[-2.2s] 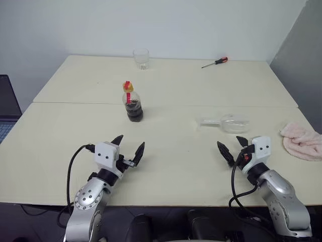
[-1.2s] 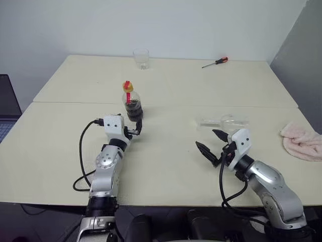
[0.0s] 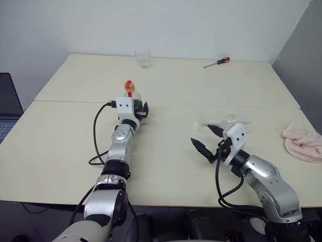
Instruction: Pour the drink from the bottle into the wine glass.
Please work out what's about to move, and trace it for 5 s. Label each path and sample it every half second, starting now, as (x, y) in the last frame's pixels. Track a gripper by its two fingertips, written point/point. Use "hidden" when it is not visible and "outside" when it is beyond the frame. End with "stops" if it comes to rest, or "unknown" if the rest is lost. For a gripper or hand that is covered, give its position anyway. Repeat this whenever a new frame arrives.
plastic bottle of dark drink: (133, 103) (149, 105) (166, 110) (175, 119) (179, 121) stops
yellow bottle cap: (128, 86) (147, 87) (166, 92) (177, 102) (183, 104) (183, 104) (183, 104) (185, 105) (185, 107) (182, 108) (181, 107)
left gripper: (126, 101)/(146, 102) (143, 101)/(160, 104) (160, 107)/(175, 111) (169, 116)/(184, 122) (173, 118)/(187, 125) stops
right gripper: (191, 138)/(207, 126) (191, 112)/(210, 100) (188, 96)/(208, 84) (179, 103)/(198, 93) (172, 107)/(192, 97) (173, 105)/(189, 98) (174, 104)/(186, 98) (177, 106)/(185, 100) (179, 110)/(182, 102) (177, 106)/(181, 92) (172, 93)/(186, 81)

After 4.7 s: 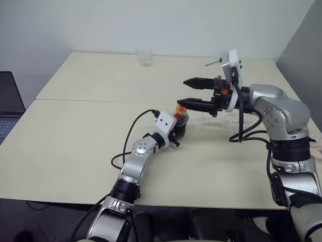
plastic bottle of dark drink: (180, 122) (180, 121) (181, 120) (183, 119) (184, 118) (186, 118) (183, 118) (183, 117) (184, 115) (186, 115) (188, 115)
yellow bottle cap: (182, 108) (181, 107) (184, 104) (186, 104) (188, 103) (191, 102) (188, 102) (187, 101) (188, 99) (190, 99) (192, 100)
left gripper: (173, 119)/(186, 126) (173, 119)/(186, 126) (175, 117)/(188, 124) (176, 117)/(189, 124) (177, 117)/(190, 124) (178, 116)/(191, 124) (176, 116)/(189, 123) (175, 116)/(188, 123) (177, 114)/(190, 121) (178, 115)/(191, 122) (180, 115)/(193, 122)
right gripper: (177, 101)/(183, 82) (168, 87)/(188, 81) (167, 101)/(188, 94) (171, 101)/(192, 94) (176, 100)/(196, 94) (180, 99)/(200, 93) (182, 106)/(200, 97) (177, 105)/(195, 97) (170, 99)/(189, 92) (172, 92)/(192, 86) (175, 92)/(194, 88)

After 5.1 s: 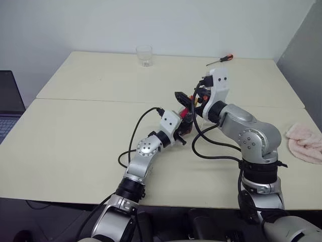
yellow bottle cap: (193, 100) (196, 101) (195, 99) (192, 98) (191, 97) (191, 98) (190, 94) (192, 95) (192, 96) (191, 96) (189, 97)
right gripper: (175, 93)/(195, 88) (179, 94)/(198, 89) (181, 94)/(200, 89) (182, 97)/(201, 92) (183, 97)/(202, 92) (185, 101)/(196, 97) (184, 97)/(195, 92) (187, 98)/(197, 92) (182, 97)/(193, 88) (175, 85)/(194, 73) (169, 94)/(188, 85)

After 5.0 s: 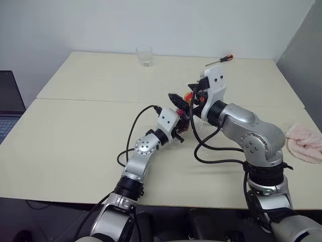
plastic bottle of dark drink: (185, 113) (186, 113) (188, 114) (179, 112) (172, 109) (143, 104) (125, 106) (122, 107) stops
yellow bottle cap: (189, 97) (190, 97) (195, 99) (201, 125) (207, 127) stops
left gripper: (177, 113)/(190, 121) (178, 113)/(191, 121) (181, 113)/(193, 121) (172, 110)/(185, 117) (165, 105)/(180, 110) (136, 101)/(151, 104) (118, 104)/(135, 106) (114, 111)/(135, 114) (116, 121)/(137, 124) (125, 133)/(144, 138) (141, 134)/(158, 143)
right gripper: (169, 94)/(188, 85) (175, 94)/(194, 87) (181, 97)/(200, 90) (179, 93)/(197, 85) (185, 92)/(204, 84) (205, 97)/(224, 92) (212, 109)/(231, 106) (214, 112)/(232, 110) (215, 112)/(232, 111) (213, 109)/(221, 114) (211, 110)/(218, 120)

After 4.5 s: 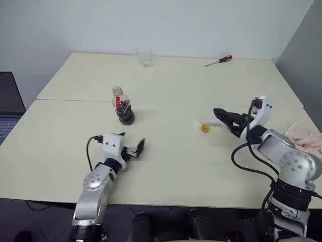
clear wine glass: (225, 123) (224, 121) (224, 119) (223, 115) (223, 110) (225, 108) (225, 93) (201, 79) (173, 96) (183, 100) (188, 103)
left gripper: (125, 133)/(144, 138) (141, 134)/(158, 143) (158, 136)/(172, 148) (160, 136)/(174, 149) (159, 136)/(173, 149) (158, 136)/(173, 148) (156, 132)/(171, 145) (157, 130)/(173, 143) (156, 133)/(171, 145) (147, 120)/(164, 131) (133, 113)/(149, 124)
right gripper: (213, 109)/(221, 114) (211, 110)/(218, 120) (210, 111)/(214, 126) (210, 107)/(214, 124) (210, 101)/(214, 117) (222, 100)/(221, 110) (217, 103)/(221, 104) (195, 92)/(200, 92) (171, 108)/(175, 107) (179, 113)/(184, 112) (183, 115)/(188, 114)

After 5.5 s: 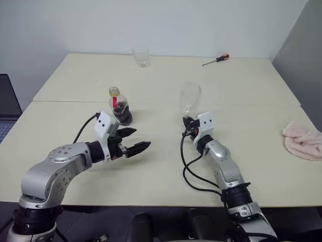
plastic bottle of dark drink: (122, 107) (122, 107) (122, 107) (122, 107) (122, 107) (122, 107) (122, 107) (122, 107) (126, 106) (130, 95) (135, 84)
left gripper: (136, 130)/(151, 142) (137, 129)/(152, 142) (136, 128)/(151, 141) (128, 136)/(143, 146) (110, 129)/(129, 136) (108, 120)/(128, 124) (115, 111)/(136, 115) (118, 107)/(139, 111) (119, 105)/(134, 108) (123, 95)/(138, 98) (127, 85)/(142, 89)
right gripper: (183, 117)/(188, 116) (183, 119)/(188, 117) (176, 127)/(191, 120) (189, 134)/(206, 124) (219, 124)/(232, 104) (218, 122)/(228, 99) (212, 122)/(222, 97) (212, 122)/(222, 97) (211, 122)/(223, 97) (215, 120)/(227, 96) (218, 118)/(232, 94)

